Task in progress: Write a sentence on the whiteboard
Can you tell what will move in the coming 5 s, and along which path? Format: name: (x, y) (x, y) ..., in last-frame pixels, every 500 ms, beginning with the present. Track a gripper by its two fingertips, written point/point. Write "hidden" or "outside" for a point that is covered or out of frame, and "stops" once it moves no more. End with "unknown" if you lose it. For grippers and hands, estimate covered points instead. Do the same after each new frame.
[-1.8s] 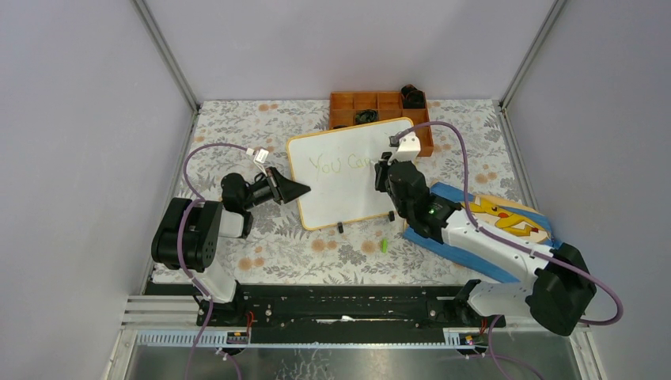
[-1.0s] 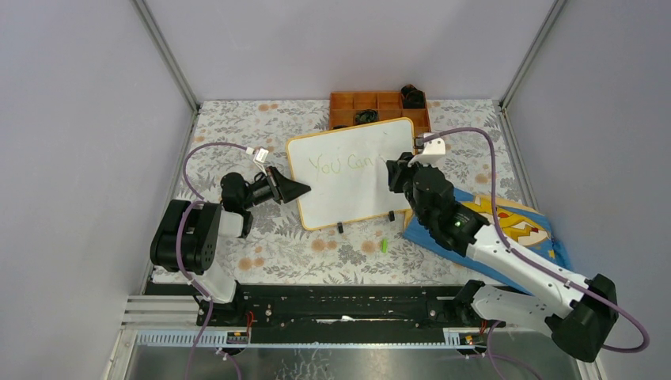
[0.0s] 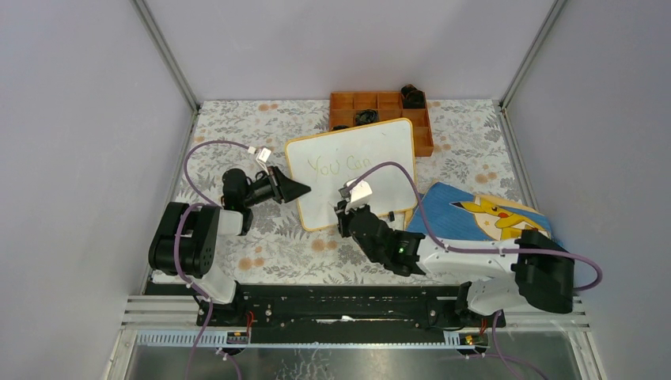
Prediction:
robot's right gripper: (337, 207)/(339, 206) (329, 205)/(331, 204) (327, 205)/(330, 203) (328, 205)/(330, 204) (329, 213)/(332, 212) (330, 216)/(333, 215) (326, 212)/(329, 210) (323, 214)/(326, 213) (326, 217)/(329, 216) (330, 213)/(332, 212) (337, 208)/(340, 207)

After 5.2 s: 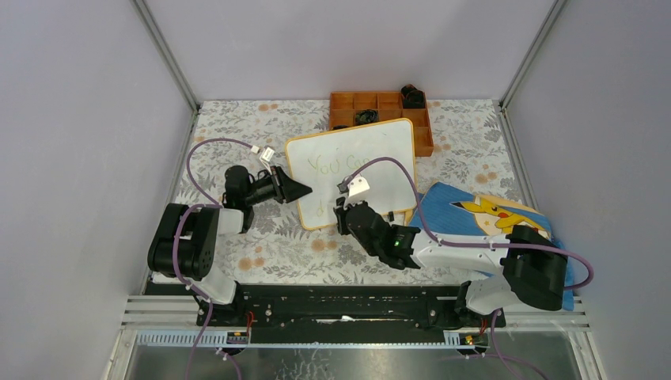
robot's right gripper: (336, 208)/(339, 206) (334, 211)/(337, 210) (335, 213)/(337, 212) (340, 214)/(343, 213) (340, 205)/(343, 204) (335, 206)/(338, 205) (335, 210)/(338, 209) (355, 195)/(358, 194) (354, 199)/(357, 198) stops

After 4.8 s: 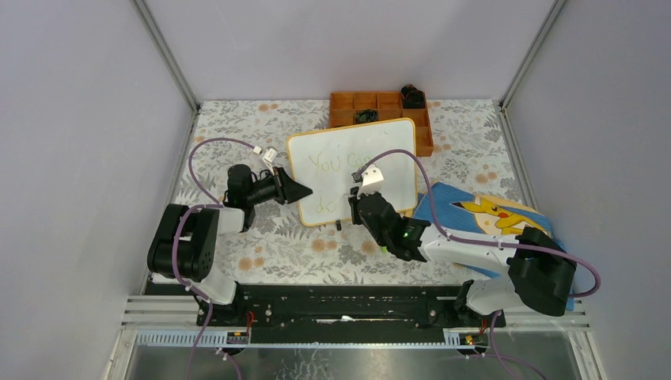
robot's right gripper: (351, 198)/(354, 198) (353, 206)/(356, 205) (361, 210)/(363, 209) (356, 207)/(359, 207) (352, 209)/(355, 208) (352, 208)/(355, 207) (361, 204)/(364, 203) (360, 196)/(363, 195) (360, 194)/(363, 194) (364, 203)/(367, 203) (365, 209)/(367, 209)

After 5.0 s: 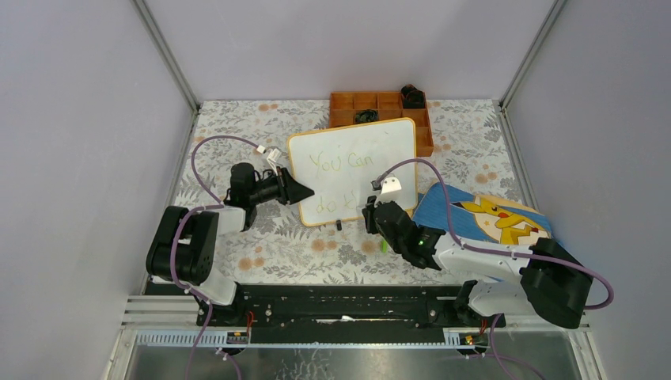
robot's right gripper: (365, 209)/(367, 209) (364, 206)/(367, 205) (364, 201)/(367, 201) (369, 197)/(372, 197) (372, 202)/(375, 201) (376, 205)/(378, 204) (375, 201)/(378, 201) (373, 201)/(376, 201) (371, 201)/(374, 200) (371, 201)/(374, 201) (373, 208)/(376, 208)

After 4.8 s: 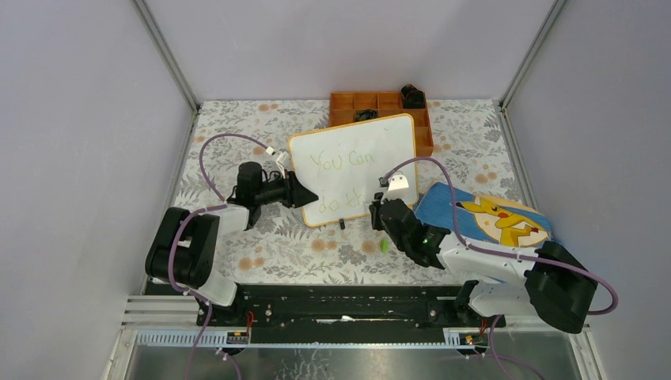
robot's right gripper: (372, 206)/(374, 205) (374, 204)/(377, 203) (374, 193)/(377, 193) (376, 190)/(379, 189) (378, 191)/(381, 191) (377, 190)/(380, 190) (377, 195)/(379, 195) (377, 196)/(379, 196) (379, 202)/(382, 202) (383, 202)/(385, 202) (386, 195)/(389, 195)

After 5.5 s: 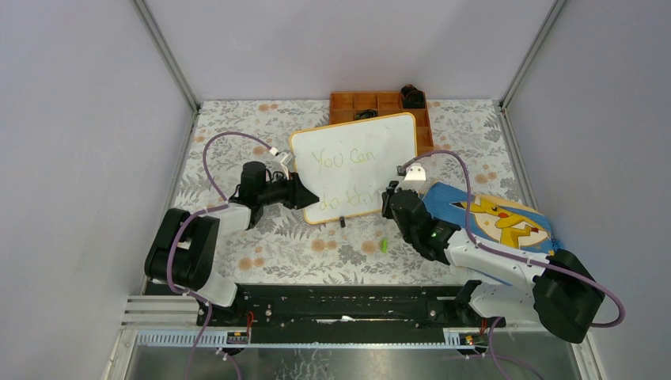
robot's right gripper: (385, 193)/(388, 193) (381, 195)/(384, 195) (383, 197)/(386, 197) (388, 199)/(390, 199) (384, 201)/(387, 201) (380, 204)/(383, 204) (390, 200)/(393, 200) (403, 210)/(405, 210) (398, 203)/(401, 204) (395, 199)/(398, 200) (394, 197)/(397, 197)

